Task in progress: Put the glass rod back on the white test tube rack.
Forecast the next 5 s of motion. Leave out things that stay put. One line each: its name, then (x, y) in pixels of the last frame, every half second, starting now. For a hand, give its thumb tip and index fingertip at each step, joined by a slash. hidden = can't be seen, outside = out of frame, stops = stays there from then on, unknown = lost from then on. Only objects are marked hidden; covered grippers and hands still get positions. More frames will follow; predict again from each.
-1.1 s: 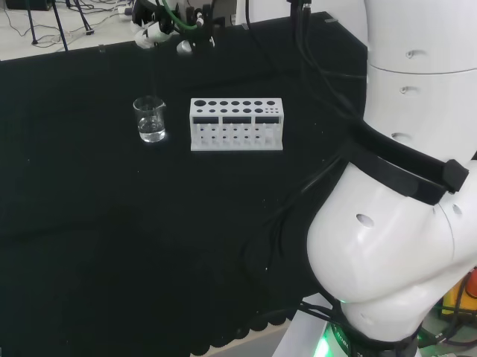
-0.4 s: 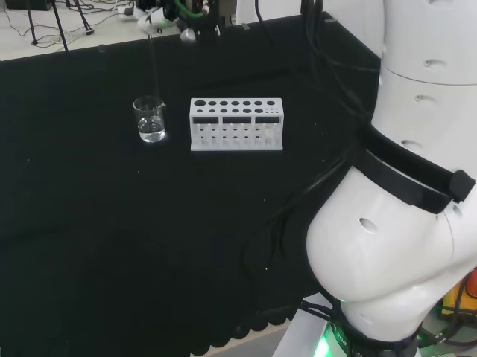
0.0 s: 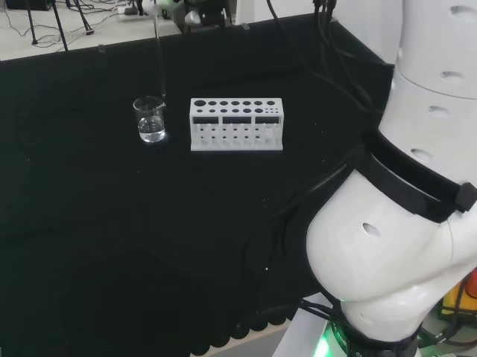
clear glass rod: (160, 48) (187, 30) (213, 24) (235, 23) (239, 32) (244, 41) (246, 49) (245, 55) (246, 60) (247, 66) (248, 72)
five-fingered robot hand: (151, 8)/(148, 0) outside outside outside outside outside (242, 12)/(240, 4) (241, 20)/(239, 11) (242, 26)/(239, 16) (243, 31)/(240, 21) (244, 36)/(241, 26)

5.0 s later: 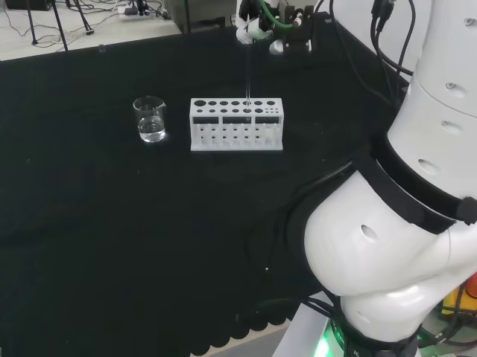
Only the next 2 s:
clear glass rod: (248, 72) (247, 79) (246, 85) (245, 91) (244, 92)
five-fingered robot hand: (244, 36)/(241, 26) (243, 44)/(240, 34) (242, 52)/(239, 41) (241, 57)/(238, 46) (241, 54)/(238, 37)

